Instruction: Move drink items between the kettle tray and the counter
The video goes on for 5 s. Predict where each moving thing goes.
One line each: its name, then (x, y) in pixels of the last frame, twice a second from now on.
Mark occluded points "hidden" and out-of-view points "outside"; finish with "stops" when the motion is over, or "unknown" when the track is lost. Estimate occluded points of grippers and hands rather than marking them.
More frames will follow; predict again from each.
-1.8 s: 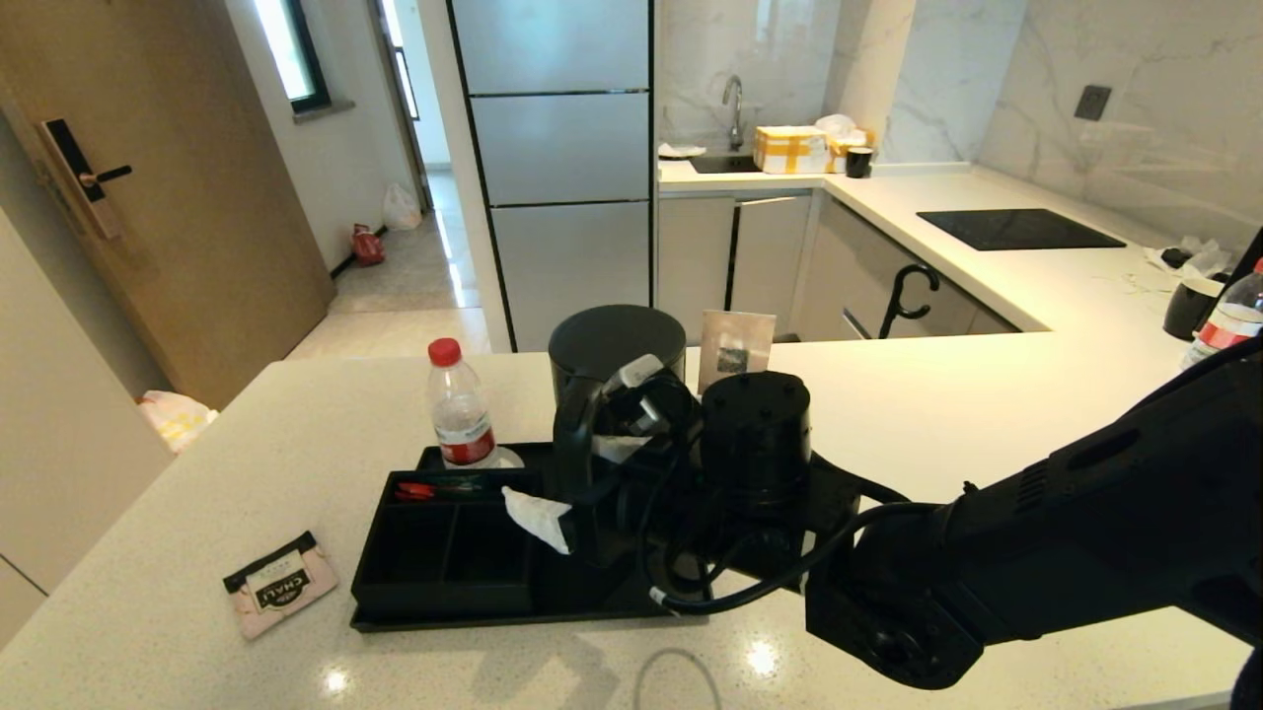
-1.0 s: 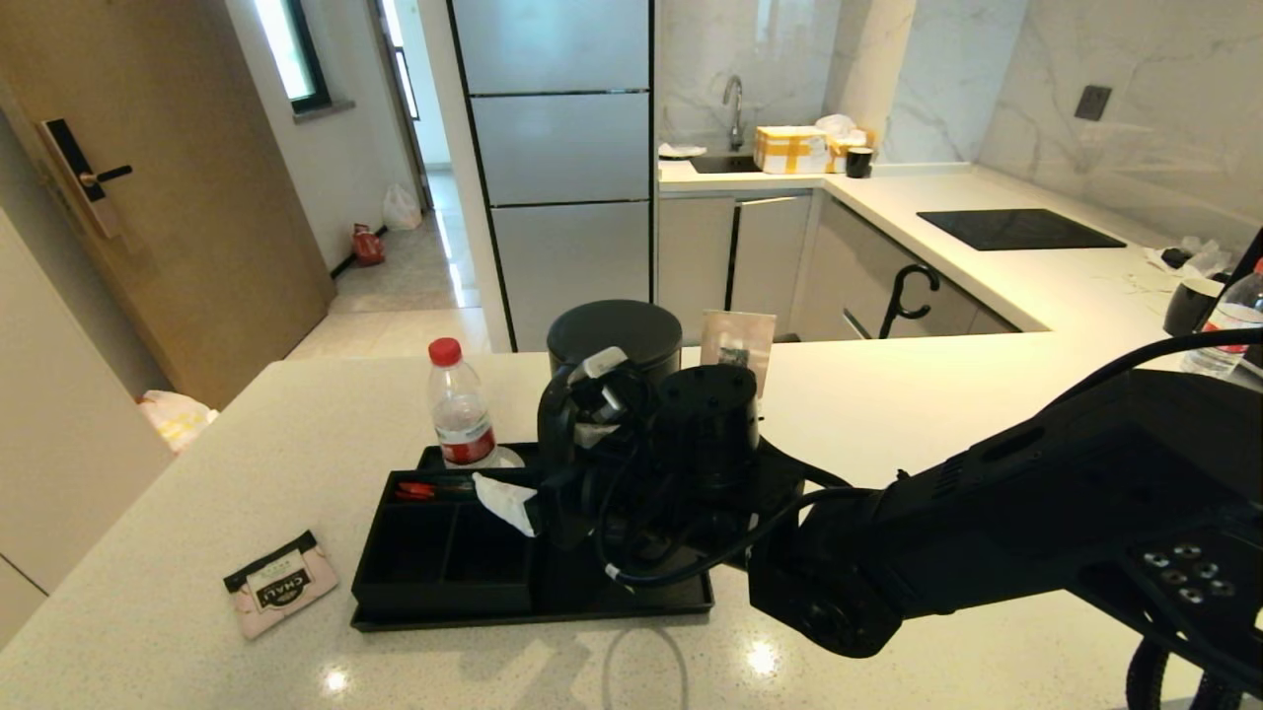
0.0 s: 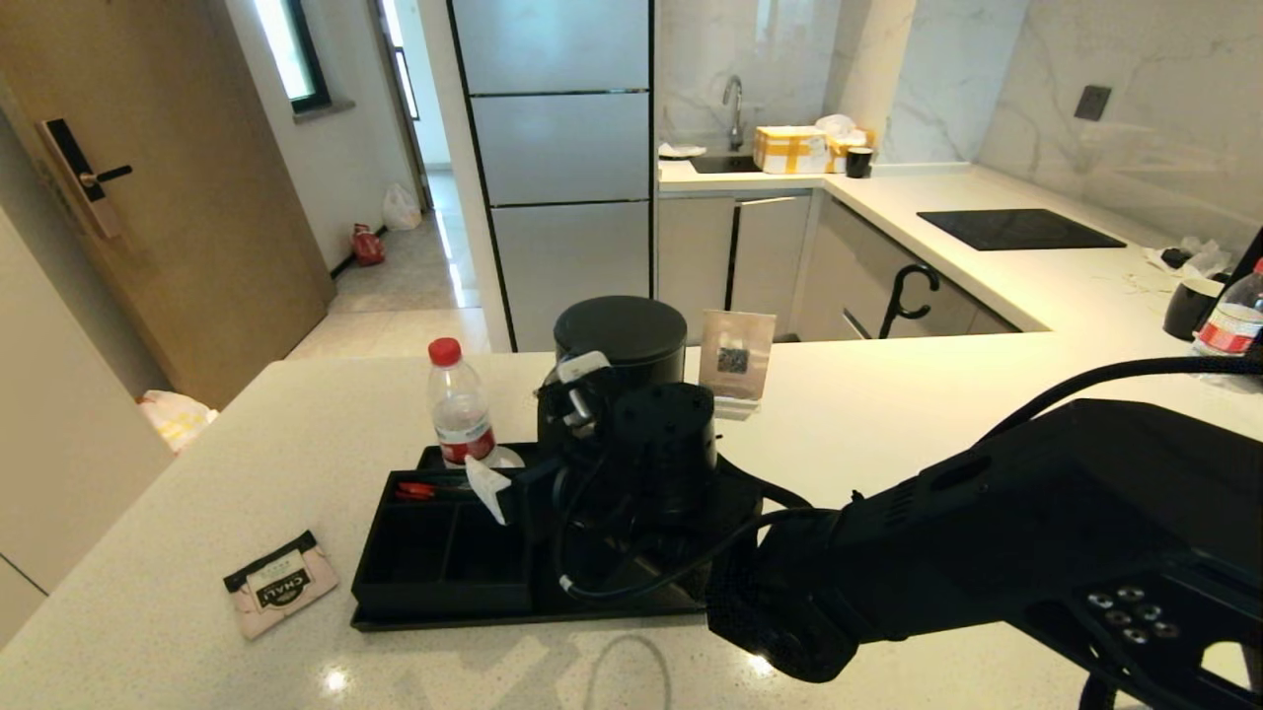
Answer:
black electric kettle: (618, 412) (612, 412) (608, 412) (629, 402) (651, 392) (678, 381) (778, 355) (854, 382) (908, 404) stops
robot's right gripper: (545, 433) (535, 439) (538, 443) (541, 436) (559, 416) (575, 382) (681, 337) (796, 341) (805, 371) (803, 381) (804, 384)

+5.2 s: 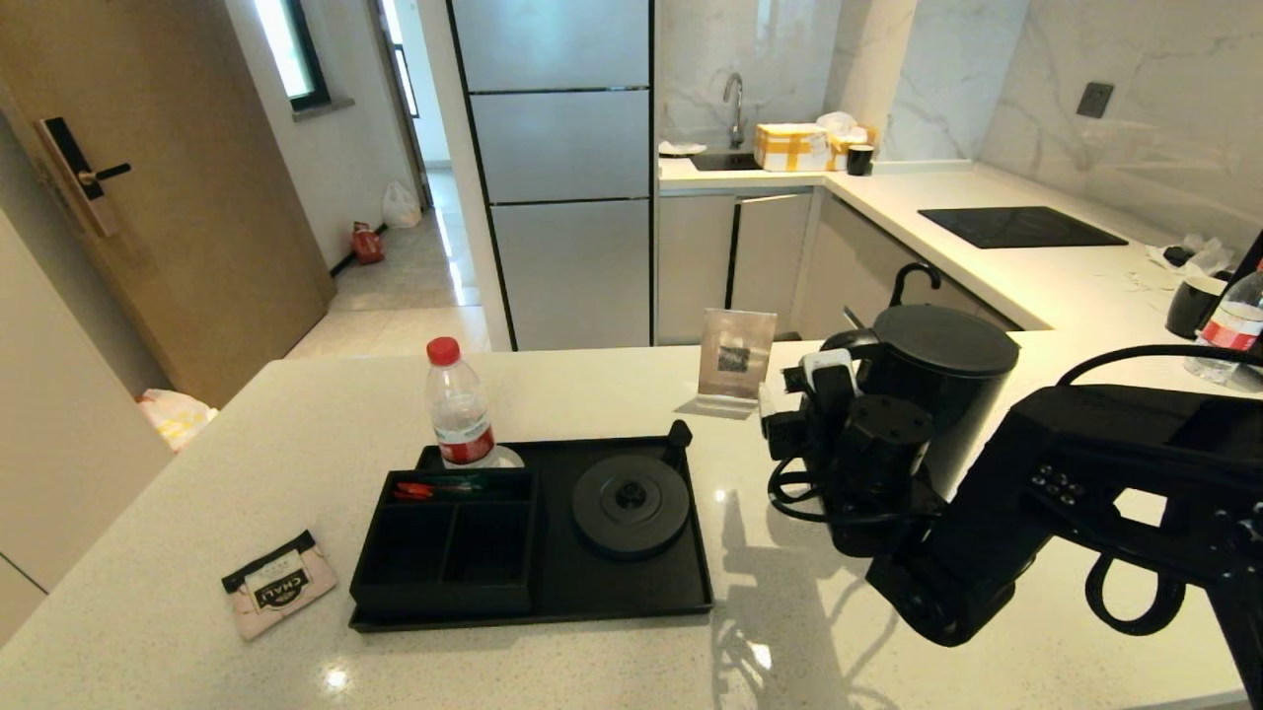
robot's right gripper: (807, 384) (823, 400) (836, 405) (836, 405) (840, 429) (876, 451) (934, 430) (1147, 384) outside stops

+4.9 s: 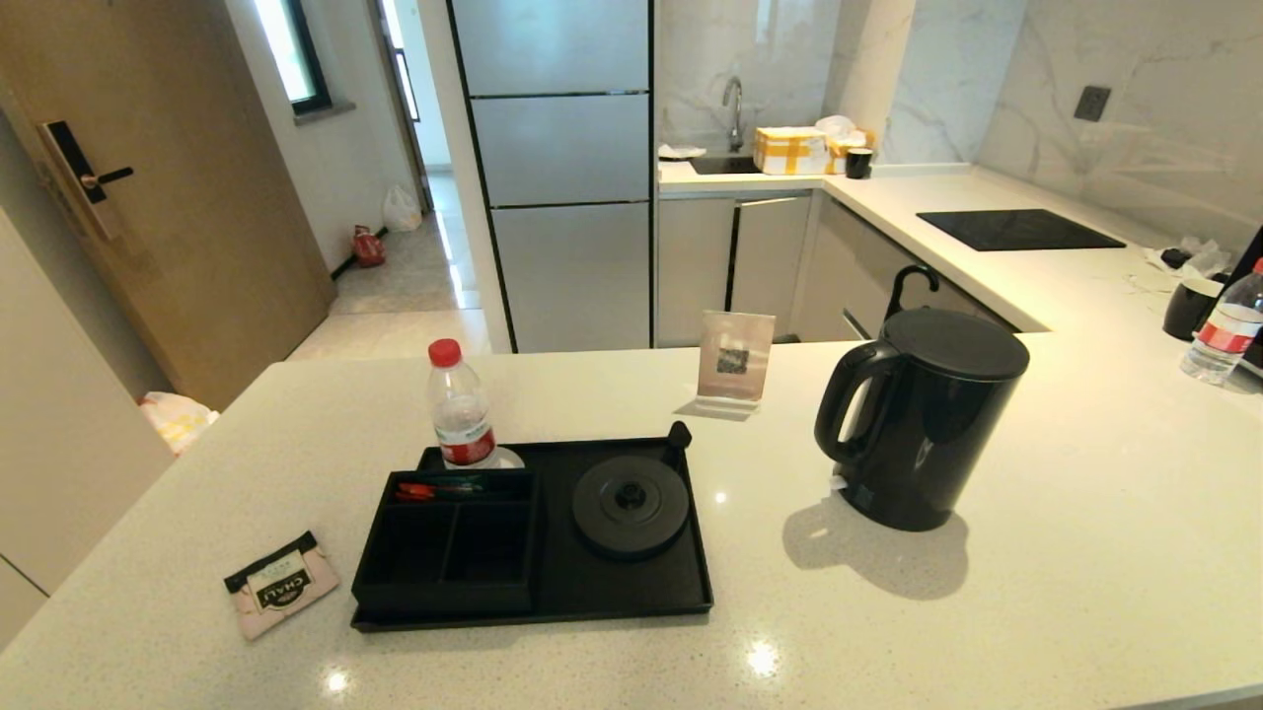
robot's left gripper: outside outside outside outside outside outside outside outside outside (112, 700) (202, 592)

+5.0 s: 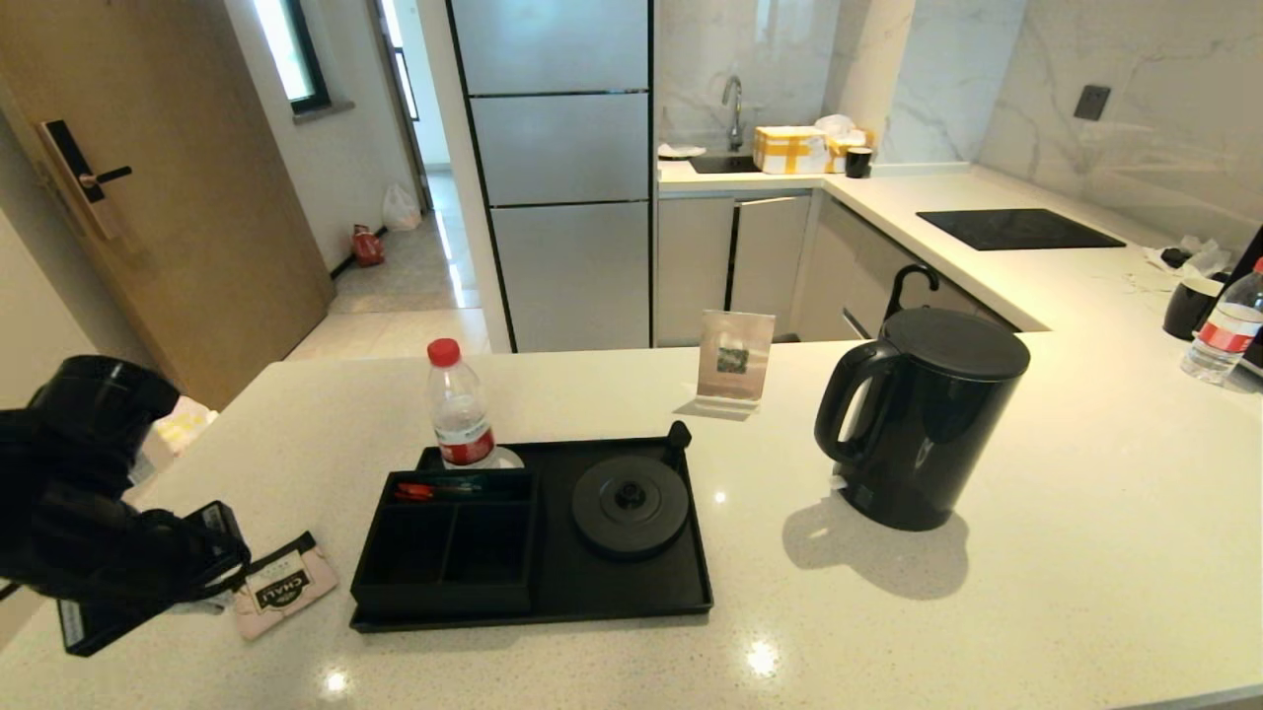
pink and black tea packet: (280, 584) (280, 584) (280, 584) (280, 584) (280, 584) (282, 584) (291, 580) (299, 575) (302, 567) (306, 559) (305, 540)
robot's left gripper: (202, 592) (198, 573) (210, 582) (217, 587) (223, 586) (250, 588) (278, 585) (297, 587) (299, 586) (299, 584) (303, 539)

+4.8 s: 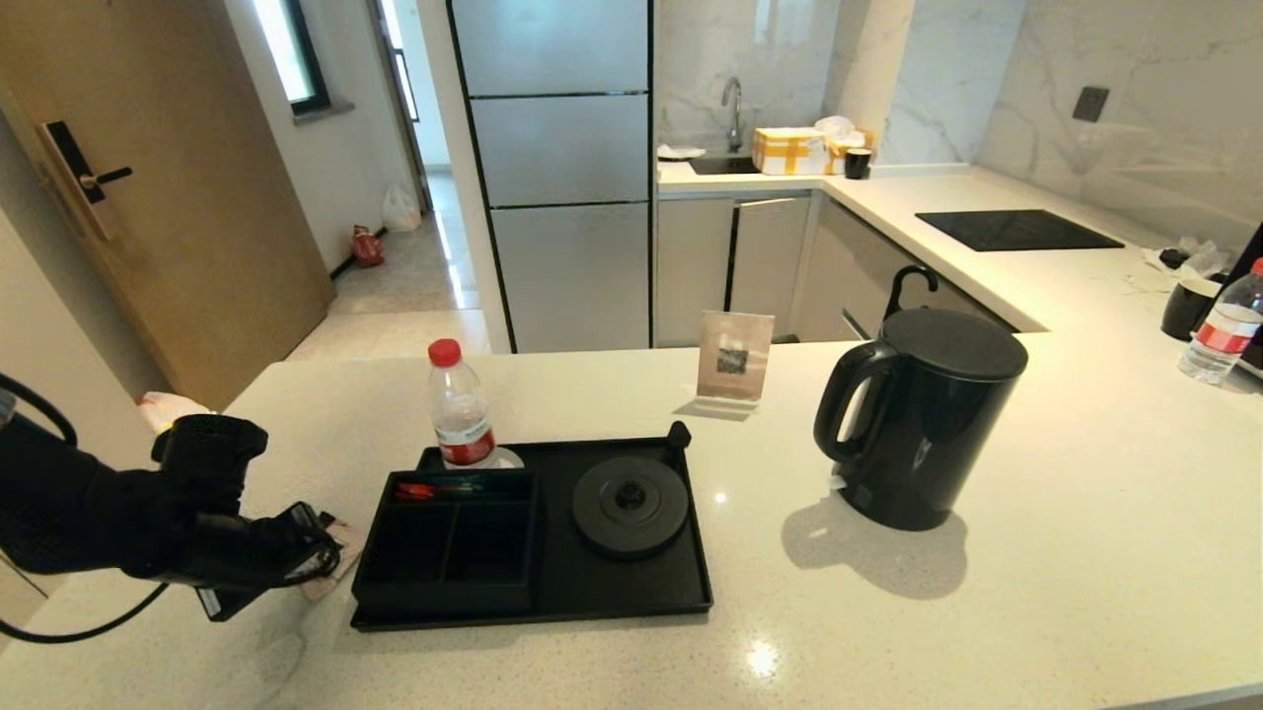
pink and black tea packet: (308, 554) (300, 518) (292, 481) (280, 462) (266, 495) (317, 512) (364, 530) (376, 544) (379, 540) (388, 539) (403, 540)
robot's left gripper: (299, 564) (311, 526) (290, 516) (239, 463) (213, 497) (296, 496) (357, 521) (346, 532) (354, 525) (363, 525) (379, 520)

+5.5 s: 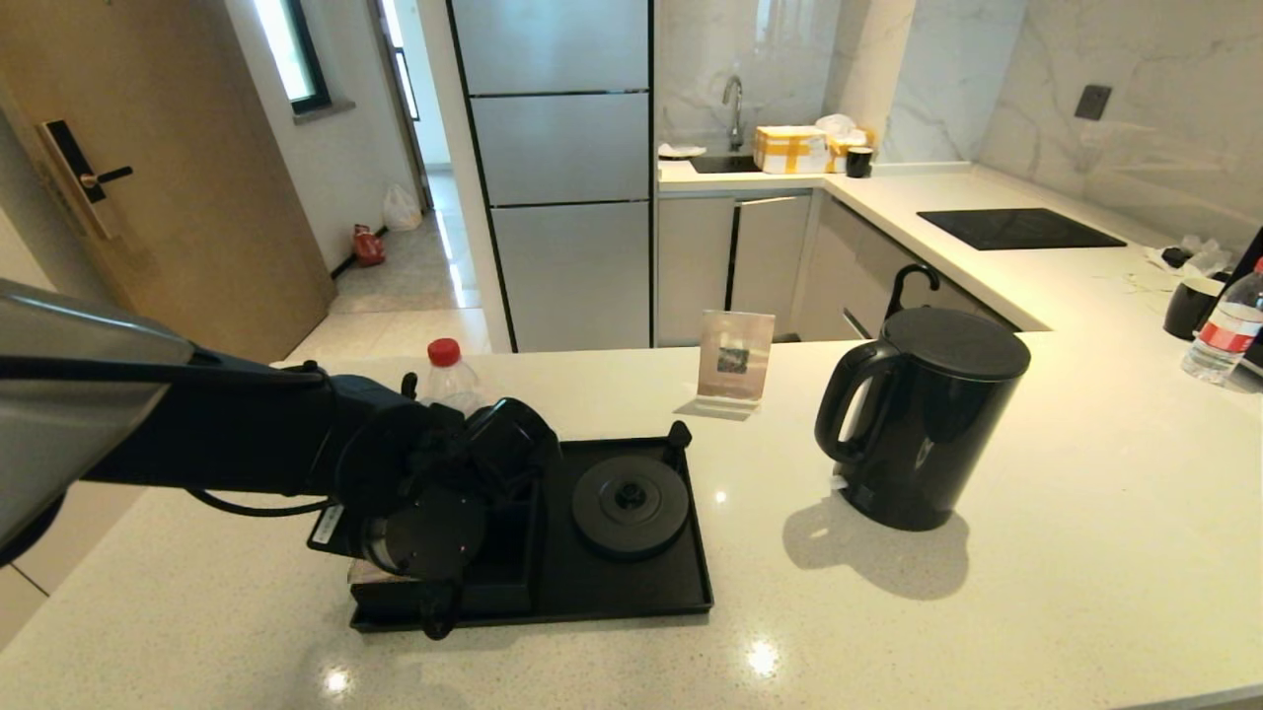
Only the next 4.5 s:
robot's left gripper: (384, 520) (381, 506) (358, 463) (234, 437) (6, 471) outside stops

